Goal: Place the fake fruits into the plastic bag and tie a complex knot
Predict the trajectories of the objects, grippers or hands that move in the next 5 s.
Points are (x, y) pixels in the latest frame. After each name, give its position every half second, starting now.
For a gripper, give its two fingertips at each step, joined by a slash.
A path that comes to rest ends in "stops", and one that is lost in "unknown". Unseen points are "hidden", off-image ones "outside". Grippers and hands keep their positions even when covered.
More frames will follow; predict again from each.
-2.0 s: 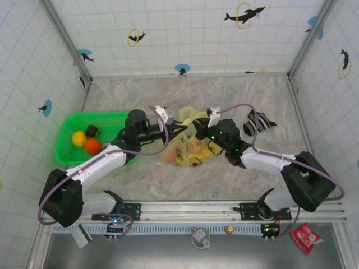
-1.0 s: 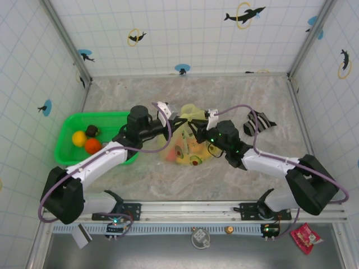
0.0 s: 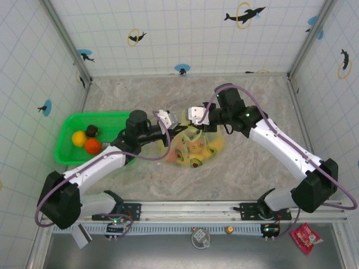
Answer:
robot's left gripper: (187, 126)/(187, 127) (187, 127)/(187, 127) (187, 128)/(187, 128) (184, 126)/(187, 134) (181, 104)/(186, 112) (187, 119)/(191, 127) (190, 121)/(194, 132) (194, 125)/(194, 125) (190, 127)/(190, 127) (186, 127)/(186, 127) (188, 128)/(188, 128)
robot's right gripper: (189, 125)/(189, 116) (190, 131)/(188, 119) (187, 129)/(187, 125) (191, 124)/(191, 124) (193, 123)/(193, 123) (192, 123)/(192, 123) (191, 123)/(191, 123) (189, 124)/(189, 124) (190, 139)/(191, 130) (198, 136)/(200, 133) (189, 139)/(193, 136)

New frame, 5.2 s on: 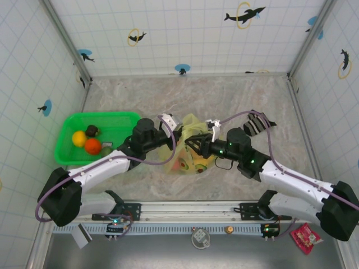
yellow plastic bag with fruits: (190, 147) (190, 147) (190, 147) (191, 146) (193, 146) (196, 145) (196, 140) (204, 132) (205, 137) stops
robot's left gripper: (188, 128)/(188, 128) (188, 128)/(188, 128) (188, 128)/(188, 128) (182, 122)/(182, 122) (171, 120)/(171, 120) (170, 125)/(170, 125) (170, 120)/(170, 120) (171, 112)/(171, 112) (179, 121)/(180, 122) (161, 109)/(179, 119) (151, 118)/(169, 124)
robot's right gripper: (186, 140)/(189, 138) (181, 142)/(186, 139) (184, 139)/(185, 139) (199, 143)/(199, 143) (220, 143)/(220, 143) (237, 155)/(237, 155) (240, 142)/(240, 142) (254, 124)/(254, 124) (249, 133)/(249, 133) (240, 118)/(260, 123) (239, 113)/(261, 114)

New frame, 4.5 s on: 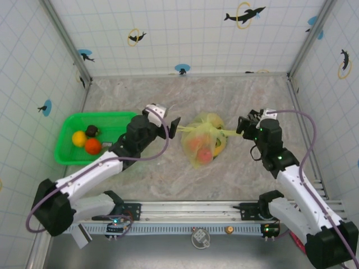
green plastic basket: (98, 138) (98, 138) (98, 138) (98, 138) (98, 138) (98, 137) (99, 127) (101, 114) stops
yellow fake lemon: (80, 138) (80, 138) (80, 138) (80, 138) (80, 138) (79, 138) (79, 135) (82, 129) stops
fake orange: (93, 146) (93, 146) (93, 146) (93, 146) (93, 146) (93, 145) (94, 137) (100, 125) stops
dark fake mangosteen: (92, 131) (92, 131) (92, 131) (92, 131) (92, 131) (91, 130) (88, 125) (86, 118) stops
green fake fruit: (108, 152) (108, 152) (108, 152) hidden hidden hidden hidden (116, 121) stops
red fake strawberry: hidden hidden hidden (126, 155) (126, 155) (126, 155) hidden hidden (132, 110) stops
robot's left gripper: (160, 109)/(179, 118) (151, 118)/(168, 124) (145, 115)/(162, 120) (119, 115)/(139, 109) (124, 149)/(124, 149) (122, 171)/(123, 170) (118, 152)/(124, 151) (126, 125)/(143, 124) (117, 138)/(136, 137) (111, 140)/(129, 137) (110, 143)/(128, 140)
robot's right gripper: (240, 118)/(260, 123) (239, 113)/(261, 114) (247, 116)/(267, 119) (243, 116)/(265, 119) (237, 127)/(258, 129) (237, 128)/(257, 129) (235, 126)/(255, 127) (233, 130)/(253, 129) (242, 128)/(263, 131) (250, 139)/(270, 142) (250, 135)/(270, 137)

